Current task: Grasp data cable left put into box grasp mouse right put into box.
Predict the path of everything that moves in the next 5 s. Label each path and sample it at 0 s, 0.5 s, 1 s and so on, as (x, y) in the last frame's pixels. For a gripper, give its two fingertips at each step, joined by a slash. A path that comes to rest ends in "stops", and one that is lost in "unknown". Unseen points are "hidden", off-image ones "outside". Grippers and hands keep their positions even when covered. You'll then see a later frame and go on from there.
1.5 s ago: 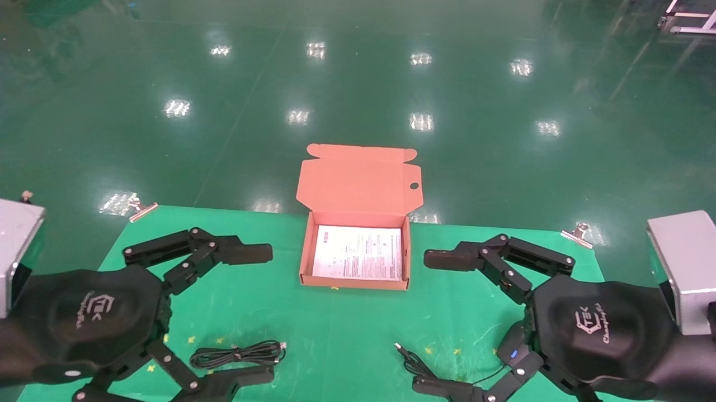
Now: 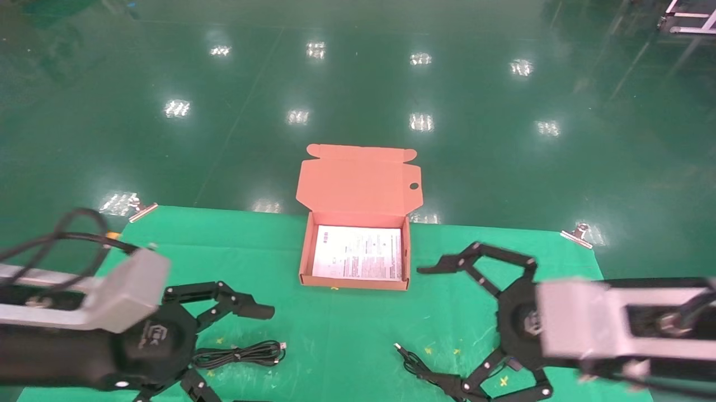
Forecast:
black coiled data cable: (238, 355) (238, 355) (238, 355) (238, 355) (238, 355) (238, 355) (238, 355) (236, 354) (235, 353) (219, 334) (213, 208)
black wired mouse: hidden hidden hidden hidden (517, 344) (517, 344) (517, 344) (517, 344) (517, 344) (526, 334) (408, 188)
robot's left gripper: outside/(271, 326) outside/(247, 362) (220, 392)/(228, 342) (229, 376)/(232, 331) (237, 378)/(235, 335) (233, 378)/(230, 336) (233, 376)/(231, 339) (235, 370)/(234, 346) (235, 362)/(235, 354) (209, 325)/(209, 320) (205, 226)/(205, 221)
robot's right gripper: (427, 372)/(424, 292) (443, 387)/(419, 330) (463, 364)/(442, 320) (463, 382)/(451, 335) outside/(440, 356) (439, 401)/(435, 356) (438, 399)/(435, 357) (435, 391)/(433, 366) (435, 381)/(435, 373) (461, 300)/(462, 297) (434, 147)/(436, 144)

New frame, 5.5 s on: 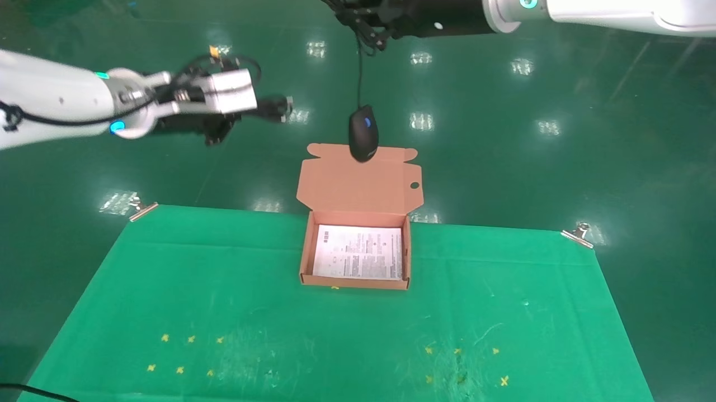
black coiled data cable: (246, 109) (225, 121) (185, 145) (165, 158) (166, 159) (166, 159) (166, 159) (182, 161) (274, 178) (336, 205) (356, 232)
black wired mouse: (362, 134) (358, 141) (347, 180) (334, 226) (328, 246) (336, 252) (335, 252) (343, 259) (340, 262) stops
robot's left gripper: (229, 135)/(228, 130) (221, 116)/(220, 110) (172, 154)/(171, 148) (146, 168)/(144, 163) (145, 169)/(143, 164) (145, 169)/(143, 164) (145, 169)/(143, 164) (179, 173)/(177, 168) (274, 187)/(273, 182) (323, 211)/(322, 206) (353, 237)/(352, 232)
robot's right gripper: (358, 43)/(360, 38) (342, 40)/(344, 36) (334, 103)/(336, 99) (315, 154)/(316, 150) (309, 186)/(311, 182) (349, 221)/(349, 218) (345, 226)/(345, 222) (355, 222)/(356, 210) (417, 185)/(426, 157) (482, 170)/(501, 132) (515, 170)/(539, 128)

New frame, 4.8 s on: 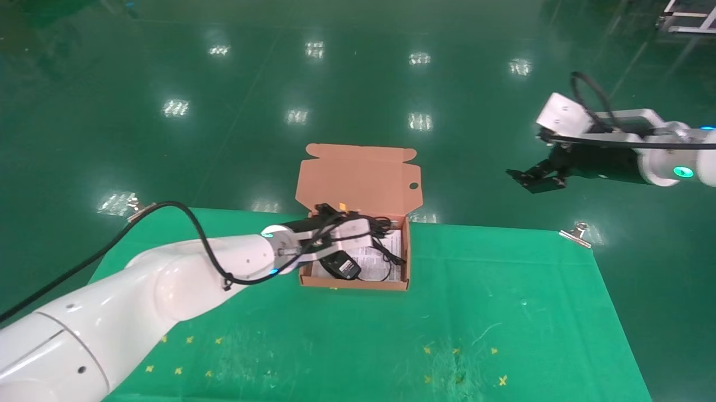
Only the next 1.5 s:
black coiled data cable: (356, 229) (357, 236) (357, 243) (358, 250)
robot's left gripper: (344, 229)/(343, 224) (357, 242)/(357, 237) (348, 212)/(346, 201) (324, 158)/(315, 129)
robot's right gripper: (507, 169)/(530, 129) (518, 170)/(542, 128) (521, 143)/(548, 98) (525, 97)/(554, 43)

